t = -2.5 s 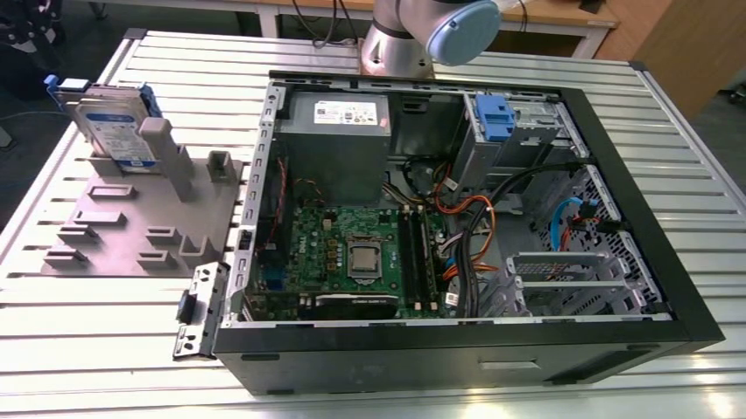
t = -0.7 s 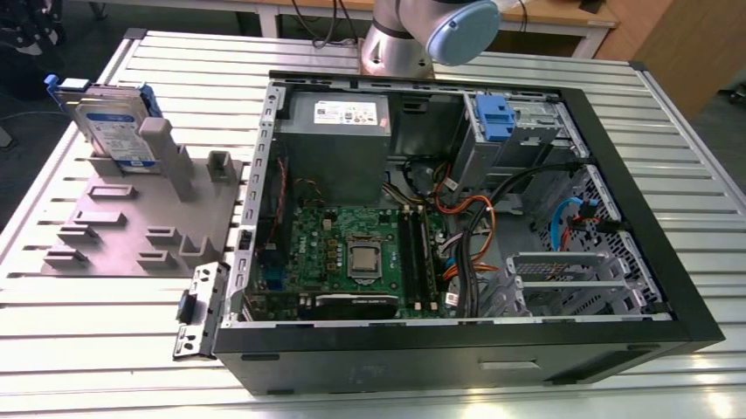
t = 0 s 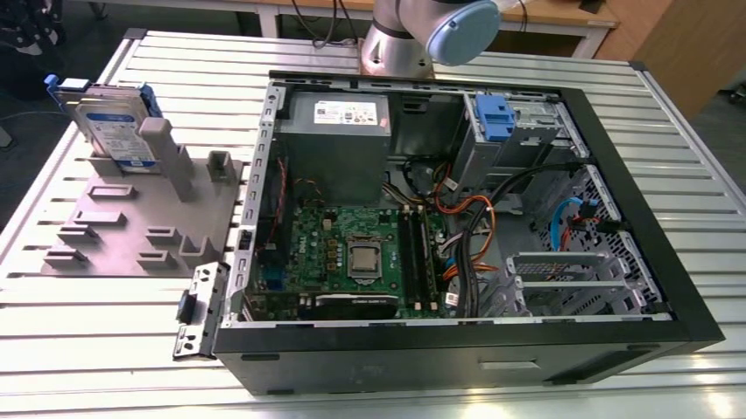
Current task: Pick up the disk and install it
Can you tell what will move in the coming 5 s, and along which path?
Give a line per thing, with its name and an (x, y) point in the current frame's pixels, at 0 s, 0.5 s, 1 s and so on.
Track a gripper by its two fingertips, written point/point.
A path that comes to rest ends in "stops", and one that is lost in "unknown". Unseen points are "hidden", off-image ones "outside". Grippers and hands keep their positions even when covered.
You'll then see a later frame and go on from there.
gripper: (57, 69)/(57, 69) (58, 70)/(58, 70) (63, 71)/(63, 72) (68, 74)/(66, 76) (74, 72)/(63, 84) (80, 69)/(59, 91) (80, 74)/(60, 96) (83, 78)/(65, 100) (85, 82)/(67, 105) (87, 86)/(70, 108) (87, 91)/(74, 109)

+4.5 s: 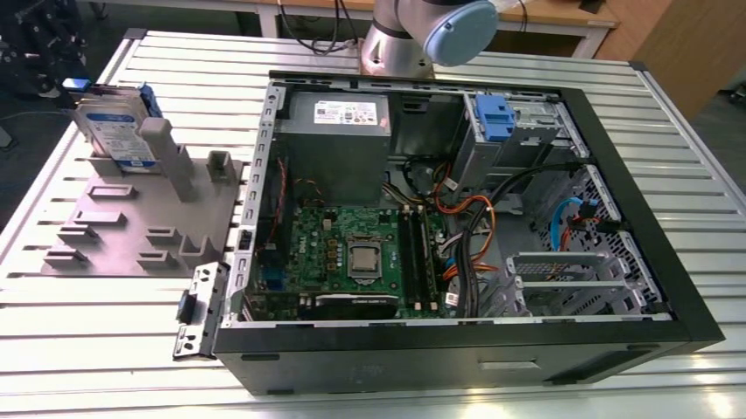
gripper: (87, 86)/(70, 108) (87, 91)/(74, 109) (89, 94)/(77, 112) (92, 98)/(80, 116) stops

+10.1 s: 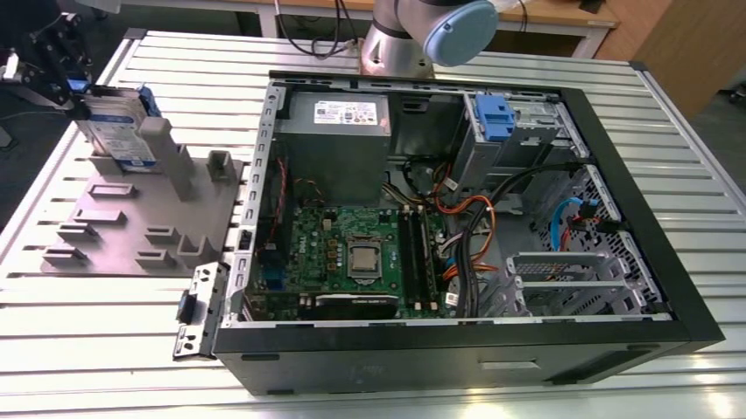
hard disk in blue caddy: (114, 129) (115, 128) (115, 127) (114, 128) (114, 128) (114, 127) (114, 126) (112, 123) (110, 120) (109, 118) (107, 115)
gripper: (93, 104)/(83, 118) (93, 103)/(82, 119) (94, 102)/(82, 120) (93, 105)/(83, 118) (93, 105)/(84, 119) (93, 104)/(83, 118) (91, 102)/(82, 116) (89, 99)/(80, 113) (88, 96)/(78, 110) stops

